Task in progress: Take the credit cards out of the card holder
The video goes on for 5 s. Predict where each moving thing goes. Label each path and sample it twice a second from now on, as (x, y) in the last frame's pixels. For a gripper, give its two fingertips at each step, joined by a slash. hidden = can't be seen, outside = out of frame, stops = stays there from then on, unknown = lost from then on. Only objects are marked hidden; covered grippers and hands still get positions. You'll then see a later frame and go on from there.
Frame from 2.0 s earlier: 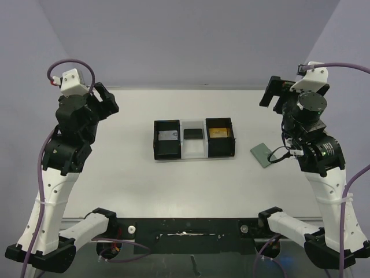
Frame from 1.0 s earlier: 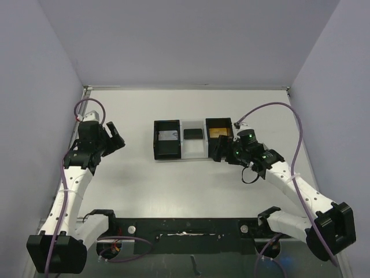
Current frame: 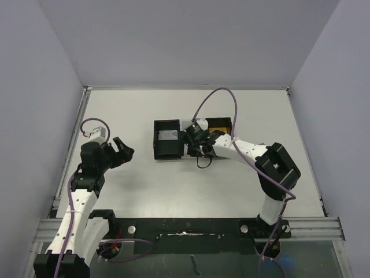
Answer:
green card holder: (264, 155) hidden (264, 155) (264, 155) (262, 157) (236, 179) (226, 186) (224, 189) (221, 190) (216, 188) (197, 178)
robot's left gripper: (120, 155)/(133, 150) (120, 153)/(133, 148) (122, 153)/(135, 148) (128, 155)/(141, 151) (128, 154)/(141, 151) (128, 155)/(140, 152) (126, 156)/(139, 151) (150, 161)/(162, 157) (163, 172)/(174, 169) stops
robot's right gripper: (180, 153)/(198, 155) (173, 148)/(191, 152) (243, 119)/(262, 128) (263, 141)/(280, 151) (258, 146)/(269, 152) (233, 166)/(243, 172) (219, 168)/(230, 175) (220, 183)/(232, 186) (221, 189)/(230, 191) (217, 186)/(219, 187) (198, 175)/(200, 175)

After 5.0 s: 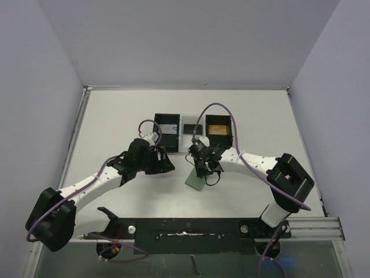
green card holder: (197, 178) (192, 179) (191, 180) (191, 180) (189, 179) (188, 179) (188, 178) (187, 179) stops
robot's left gripper: (164, 169)/(174, 168) (168, 173)/(177, 172) (175, 171)/(183, 170) (178, 176)/(185, 175) (181, 172)/(187, 171) (180, 178)/(184, 177) (180, 181)/(182, 181) (179, 182)/(181, 182) (179, 182)/(179, 182) (177, 181)/(177, 181) (174, 180)/(176, 179)
robot's right gripper: (199, 175)/(200, 175) (191, 176)/(194, 175) (191, 171)/(200, 173) (192, 177)/(199, 180) (194, 178)/(203, 182) (192, 174)/(198, 176) (187, 175)/(194, 177) (189, 176)/(191, 176) (187, 176)/(188, 176) (189, 181)/(190, 181) (194, 180)/(202, 182)

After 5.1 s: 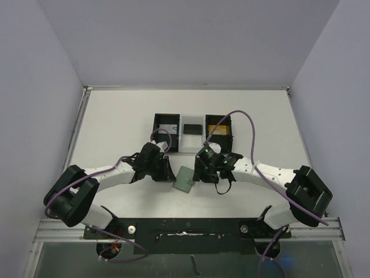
green card holder: (184, 180) (184, 180) (184, 180) (184, 180) (185, 179) (187, 178) (191, 172) (182, 175) (185, 179) stops
robot's left gripper: (173, 179)/(175, 179) (168, 172)/(174, 171) (165, 168)/(171, 167) (166, 169)/(171, 168) (166, 170)/(171, 169) (166, 168)/(172, 167) (163, 163)/(170, 161) (165, 167)/(172, 165) (173, 174)/(178, 172) stops
robot's right gripper: (194, 180)/(202, 181) (184, 170)/(195, 174) (189, 180)/(196, 182) (196, 183)/(201, 184) (196, 182)/(198, 182) (196, 178)/(197, 178) (192, 161)/(192, 161) (186, 168)/(186, 168) (204, 178)/(204, 178) (206, 179)/(206, 179) (207, 179)/(207, 179)

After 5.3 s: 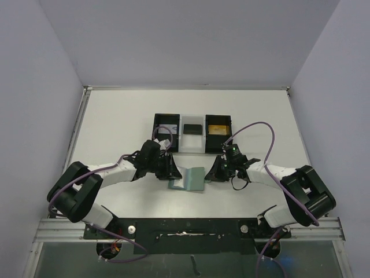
robot's left gripper: (179, 178)/(182, 177) (195, 179)/(198, 179) (195, 185)/(198, 185) (192, 184)/(194, 184) (161, 165)/(168, 164) (150, 167)/(160, 162) (149, 167)/(160, 162) (149, 168)/(160, 163) (158, 171)/(167, 168) (177, 180)/(183, 180) (180, 177)/(186, 176)
robot's right gripper: (206, 178)/(206, 178) (206, 176)/(210, 178) (208, 165)/(210, 166) (193, 169)/(195, 170) (188, 173)/(195, 175) (176, 173)/(190, 175) (175, 173)/(190, 175) (175, 174)/(184, 175) (178, 174)/(182, 175) (182, 173)/(185, 175) (189, 173)/(194, 176)

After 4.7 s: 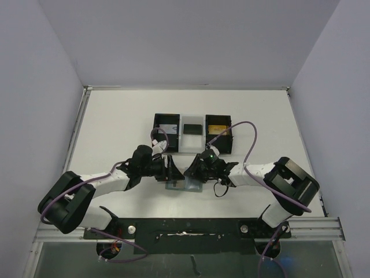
robot's left gripper: (178, 179)/(185, 178) (181, 178)/(187, 177) (196, 182)/(200, 183) (188, 170)/(194, 171) (144, 163)/(158, 157) (131, 157)/(144, 151) (135, 158)/(147, 153) (139, 160)/(151, 155) (146, 162)/(157, 158) (145, 162)/(156, 158) (143, 162)/(154, 157)
robot's right gripper: (184, 174)/(187, 175) (192, 174)/(196, 176) (207, 169)/(216, 174) (214, 156)/(228, 166) (193, 156)/(210, 163) (171, 167)/(186, 170) (172, 173)/(187, 175) (174, 174)/(185, 175) (177, 173)/(185, 175) (173, 172)/(187, 174) (173, 173)/(187, 174)

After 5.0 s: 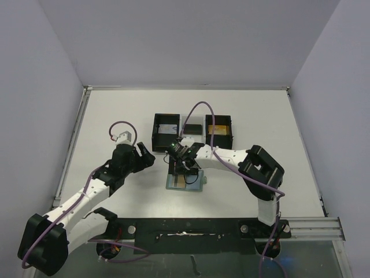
green card holder: (185, 180) (185, 180) (185, 180) (185, 180) (184, 180) (182, 180) (181, 180) (181, 180) (181, 180) (179, 180) (178, 181)
robot's left gripper: (143, 162)/(154, 157) (145, 164)/(156, 159) (153, 166)/(163, 162) (144, 164)/(155, 160) (140, 163)/(151, 158) (143, 165)/(154, 160) (146, 166)/(156, 161) (142, 163)/(152, 158) (140, 163)/(151, 157) (152, 165)/(162, 162) (163, 178)/(165, 177)

